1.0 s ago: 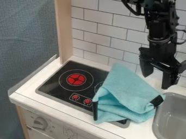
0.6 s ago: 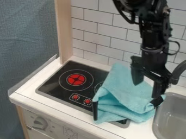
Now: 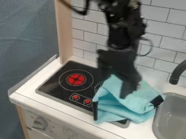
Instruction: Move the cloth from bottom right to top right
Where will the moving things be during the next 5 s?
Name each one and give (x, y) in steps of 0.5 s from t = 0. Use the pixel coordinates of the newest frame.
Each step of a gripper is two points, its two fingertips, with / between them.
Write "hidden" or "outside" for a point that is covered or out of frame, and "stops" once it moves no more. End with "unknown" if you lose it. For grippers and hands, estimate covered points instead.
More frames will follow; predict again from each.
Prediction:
light blue cloth: (128, 97) (128, 97) (128, 97) (128, 96) (129, 96) (131, 96) (132, 92) (132, 90) stops
black robot gripper: (104, 86)/(123, 98) (83, 97)/(102, 112) (84, 103)/(101, 118) (90, 107)/(100, 116) (96, 108)/(101, 110) (103, 98)/(107, 100) (111, 81)/(115, 82) (113, 77)/(116, 77) (110, 82)/(114, 83) (107, 82)/(117, 84) (101, 82)/(120, 86)

